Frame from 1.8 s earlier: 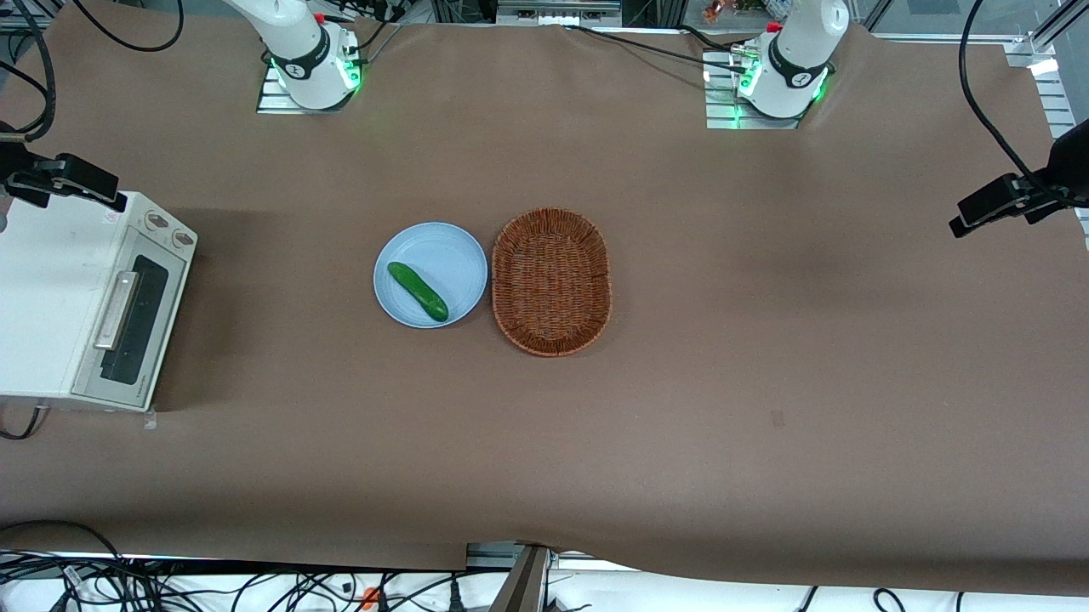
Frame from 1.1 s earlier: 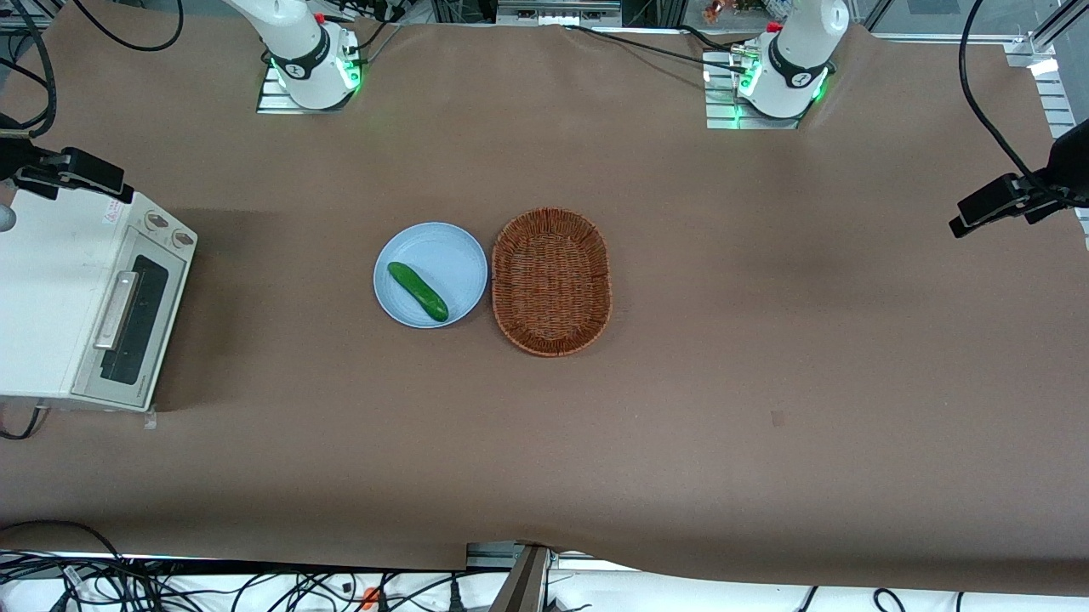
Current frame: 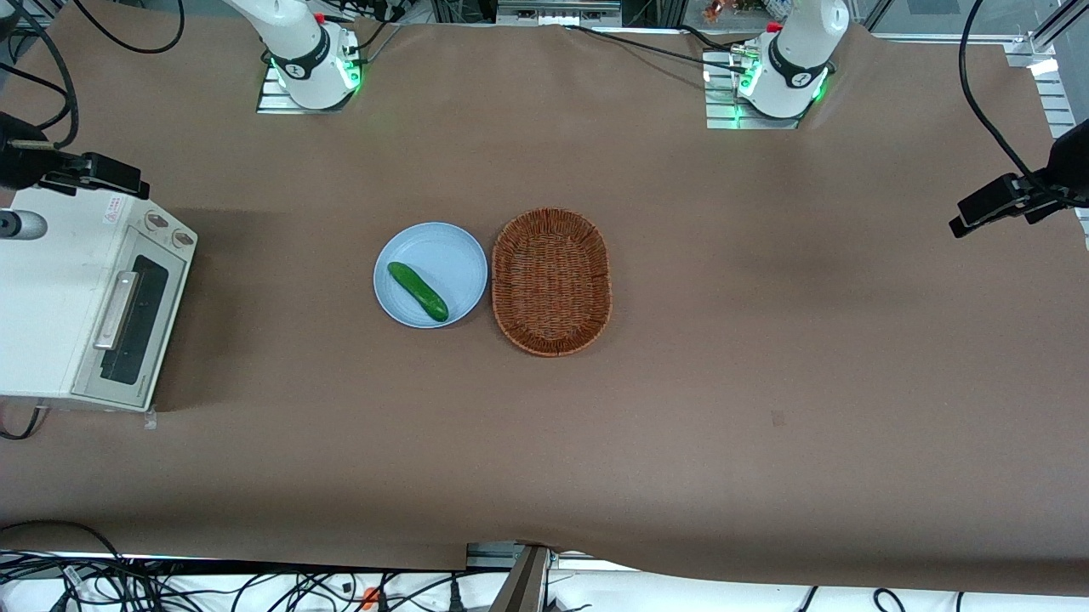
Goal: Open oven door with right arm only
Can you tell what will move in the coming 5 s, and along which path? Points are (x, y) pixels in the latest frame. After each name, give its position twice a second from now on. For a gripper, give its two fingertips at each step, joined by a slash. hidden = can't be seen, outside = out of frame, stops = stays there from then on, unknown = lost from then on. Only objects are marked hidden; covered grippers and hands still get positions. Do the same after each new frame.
oven door with glass window: (133, 318) (133, 318) (133, 318) (133, 318) (133, 318) (133, 318) (133, 318) (137, 318) (157, 318) (176, 322) (192, 329)
gripper: (80, 190)/(145, 193) (155, 229)/(188, 230) (178, 269)/(178, 268) (139, 278)/(139, 278) (119, 288)/(120, 288) (119, 292)/(119, 291) (120, 293)/(121, 293) (137, 296)/(137, 296) (168, 301)/(169, 301) (211, 313)/(211, 313) (250, 326)/(250, 326)

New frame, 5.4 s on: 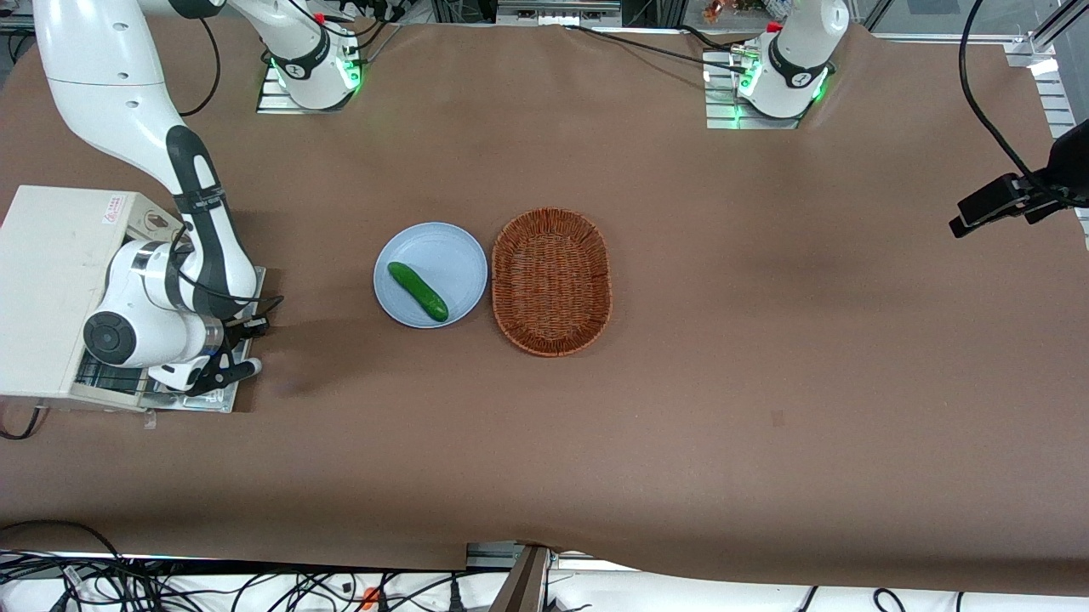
gripper: (260, 331)/(260, 331) (278, 320)/(279, 320) (264, 312)/(273, 310) (189, 278)/(233, 264) (109, 244)/(167, 229) (43, 205)/(111, 198) (57, 193)/(127, 199) (58, 193)/(127, 200) (54, 198)/(124, 205) (45, 198)/(112, 206) (46, 200)/(115, 203)

